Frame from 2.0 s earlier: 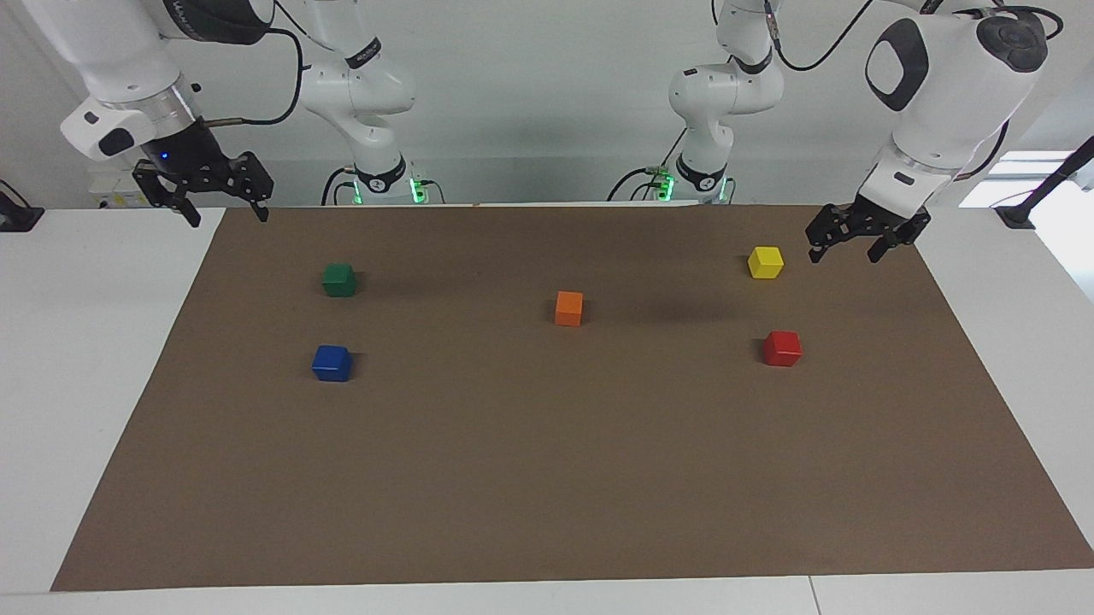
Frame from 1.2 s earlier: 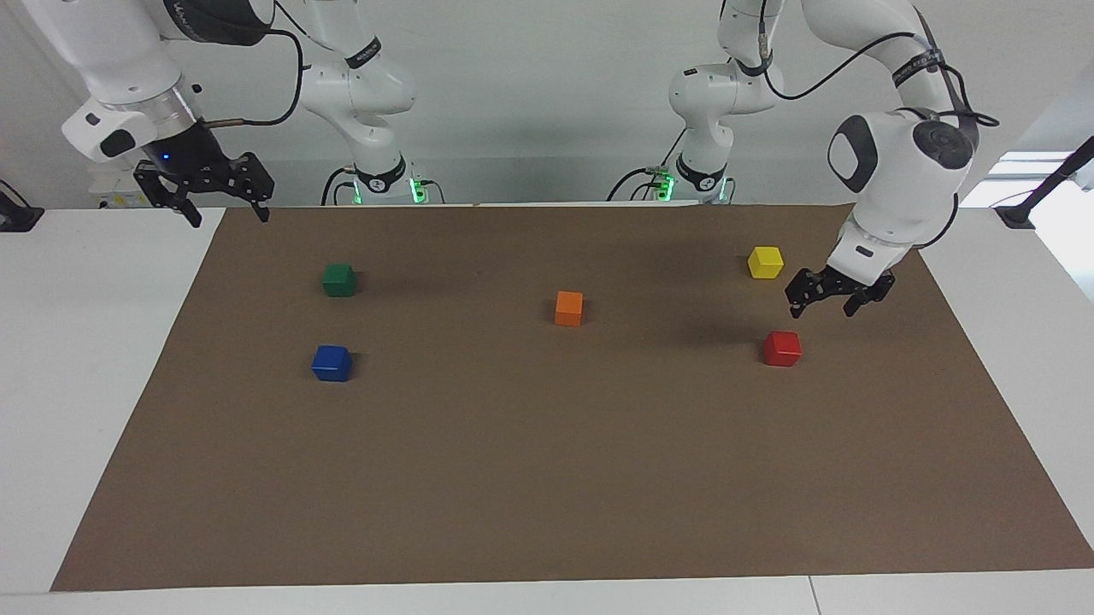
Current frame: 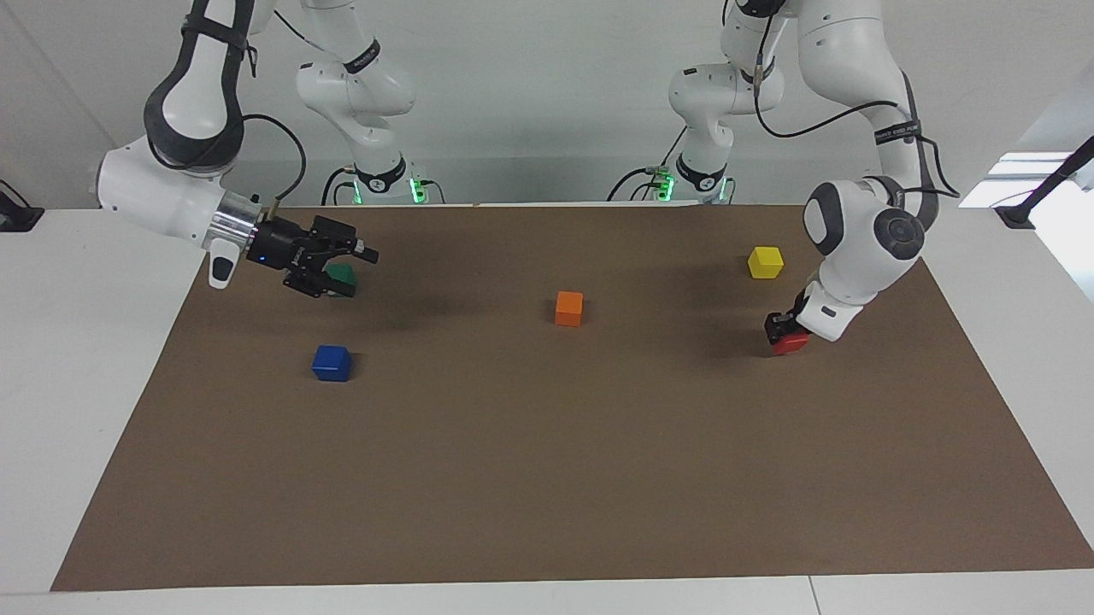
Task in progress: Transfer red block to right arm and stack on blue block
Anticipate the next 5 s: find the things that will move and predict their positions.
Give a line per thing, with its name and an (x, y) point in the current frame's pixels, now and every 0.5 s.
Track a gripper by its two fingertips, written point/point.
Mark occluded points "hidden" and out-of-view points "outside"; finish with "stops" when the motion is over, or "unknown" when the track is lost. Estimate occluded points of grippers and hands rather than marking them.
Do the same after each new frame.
red block: (788, 338) (752, 240) (681, 210) (626, 229) (606, 219) (605, 221) (603, 221) (598, 217) (583, 220) (589, 223) (591, 226)
robot's left gripper: (775, 340)/(800, 336) (750, 249)/(767, 234) (669, 219)/(673, 198) (615, 244)/(613, 222) (602, 235)/(600, 213) (603, 238)/(600, 216) (603, 238)/(600, 216) (584, 234)/(582, 212) (584, 235)/(582, 214) (603, 235)/(597, 202) (720, 240)/(712, 209)
robot's right gripper: (354, 291)/(376, 259) (408, 266)/(408, 224) (461, 269)/(443, 231) (499, 256)/(476, 217) (543, 243)/(515, 205) (561, 237)/(527, 203) (585, 245)/(551, 209) (609, 237)/(574, 201) (613, 225)/(591, 203) (616, 229)/(595, 207) (621, 234)/(603, 210)

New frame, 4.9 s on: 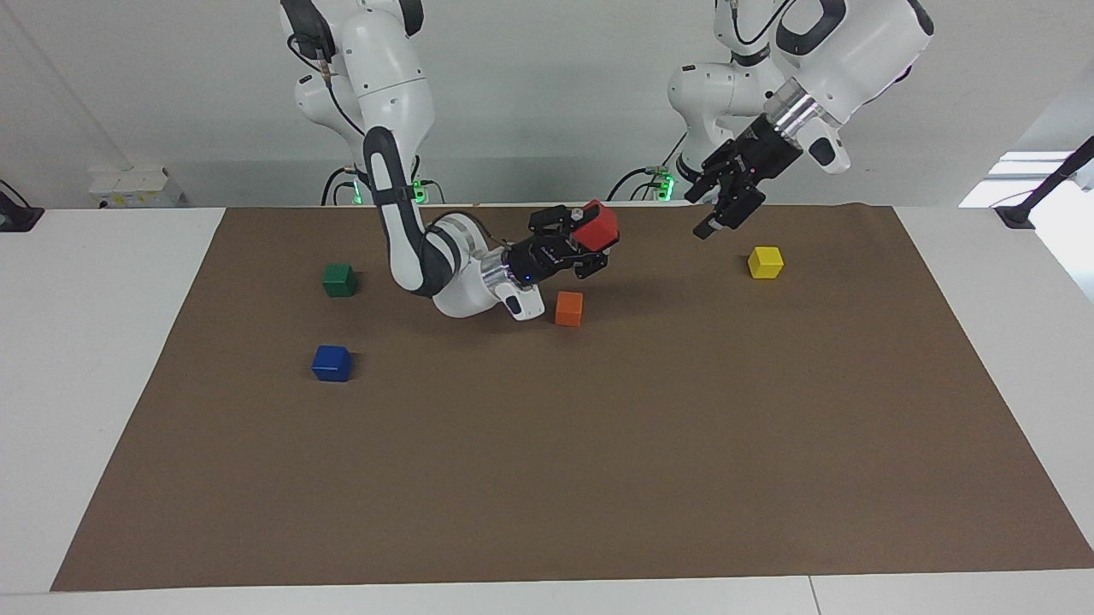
red block: (595, 227) (577, 222) (526, 217) (425, 246) (320, 283) (307, 315) (320, 338) (321, 349) stops
robot's left gripper: (700, 233)/(690, 200) (778, 266)/(797, 240) (811, 302)/(858, 283) (810, 299)/(862, 285) (784, 282)/(836, 271) (789, 277)/(841, 269) (792, 274)/(845, 270) (793, 265)/(848, 262) stops
robot's right gripper: (619, 232)/(599, 209) (603, 233)/(596, 205) (509, 243)/(519, 216) (399, 273)/(424, 258) (309, 296)/(340, 291) (295, 334)/(325, 333) (310, 352)/(340, 353) (312, 362)/(342, 364) (313, 364)/(343, 366) (311, 364)/(345, 366) (303, 363)/(351, 366)

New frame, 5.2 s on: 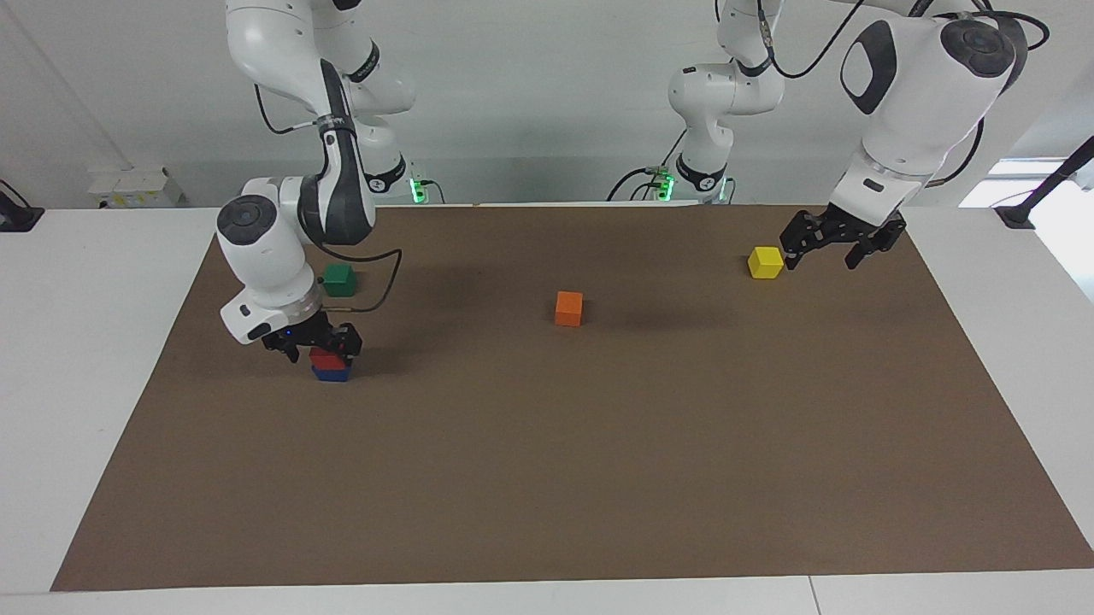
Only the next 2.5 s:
robot's right gripper: (297, 359)/(346, 363) (251, 319)/(312, 319) (223, 234)/(288, 231) (202, 207)/(266, 204) (194, 225)/(258, 223) (187, 223)/(251, 222)

